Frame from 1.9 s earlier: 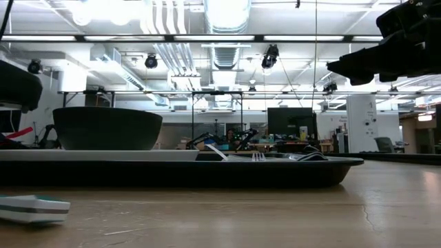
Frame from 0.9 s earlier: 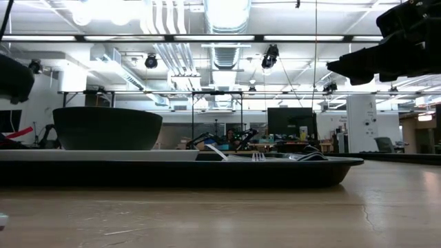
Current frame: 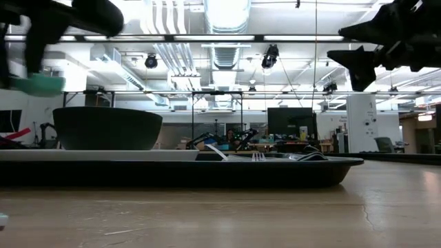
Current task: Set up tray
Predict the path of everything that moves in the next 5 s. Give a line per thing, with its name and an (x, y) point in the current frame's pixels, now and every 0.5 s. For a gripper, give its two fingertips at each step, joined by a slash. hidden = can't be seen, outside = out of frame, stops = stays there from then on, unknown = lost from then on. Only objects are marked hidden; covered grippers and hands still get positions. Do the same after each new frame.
spoon with green handle: (21, 83) (98, 63) (143, 58) (165, 58) (178, 55) (188, 49) (188, 49) (188, 49) (194, 51) (211, 57) (228, 69)
robot's left gripper: (21, 71)/(13, 70) (94, 62)/(90, 61) (148, 56)/(146, 56) (164, 57)/(162, 58) (172, 54)/(171, 56) (187, 48)/(186, 49) (188, 47)/(187, 49) (189, 47)/(186, 50) (186, 41)/(182, 47) (170, 32)/(165, 38) (143, 12)/(135, 16)
robot's right gripper: (335, 36)/(325, 54) (334, 18)/(324, 36) (285, 55)/(286, 62) (244, 56)/(250, 44) (219, 57)/(225, 42) (218, 62)/(224, 48) (218, 59)/(222, 53) (216, 58)/(218, 55) (216, 58)/(218, 55) (221, 62)/(224, 59) (240, 72)/(244, 72)

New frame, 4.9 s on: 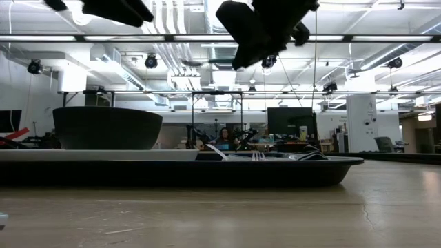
spoon with green handle: (224, 62) (243, 100) (259, 124) (252, 129) (249, 139) (249, 147) (247, 153) (244, 158) stops
robot's left gripper: (151, 17)/(145, 21) (117, 16)/(105, 19) outside outside outside outside outside outside outside outside outside
robot's right gripper: (236, 67)/(240, 67) (249, 96)/(255, 97) (259, 126)/(267, 127) (248, 131)/(257, 131) (244, 137)/(253, 137) (249, 152)/(259, 152) (241, 153)/(254, 153) (236, 152)/(252, 152) (211, 121)/(225, 121) (188, 91)/(203, 92) (204, 72)/(216, 69)

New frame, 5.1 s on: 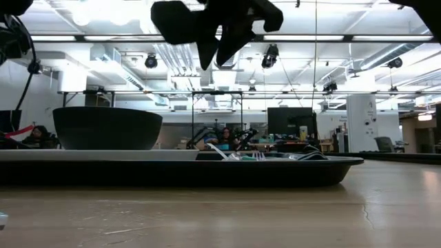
knife with striped white handle: (2, 221) (2, 221) (2, 221) (2, 221) (2, 221) (2, 221) (2, 221) (2, 221) (5, 221) (15, 221) (18, 192)
robot's right gripper: (207, 68)/(218, 65) (149, 43)/(164, 48) (145, 24)/(162, 31) (162, 66)/(177, 69) (106, 51)/(129, 65) (51, 41)/(84, 63) outside outside outside/(21, 234) outside outside

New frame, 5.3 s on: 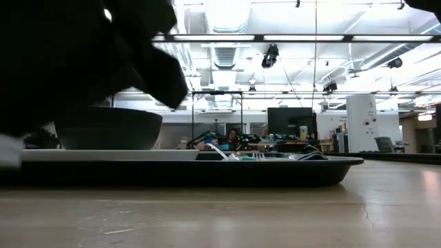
knife with striped white handle: (6, 152) (89, 123) (172, 95) (249, 80) (279, 111) (293, 125) (302, 122) (305, 112) (297, 147) (294, 157) (295, 158)
robot's right gripper: outside (107, 68)/(114, 72) (236, 58)/(240, 59) (269, 70)/(273, 70) (298, 109)/(303, 109) (295, 127)/(299, 127) (296, 128)/(300, 128) (310, 110)/(314, 109) (293, 149)/(297, 150) (292, 157)/(296, 158) (285, 157)/(302, 159)

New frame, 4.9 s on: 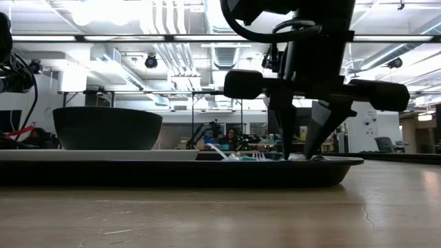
robot's right gripper: (288, 157)/(302, 159) (278, 155)/(297, 157) (266, 118)/(278, 119) (216, 58)/(227, 62) (177, 22)/(184, 24) (224, 27)/(226, 30) outside/(275, 3) outside/(322, 4) outside outside (367, 13)/(361, 16)

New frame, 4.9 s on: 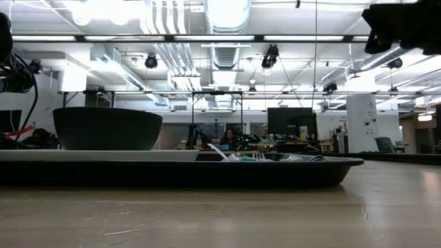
robot's right gripper: (368, 8)/(362, 11) (365, 38)/(358, 39) (353, 60)/(349, 60) stops

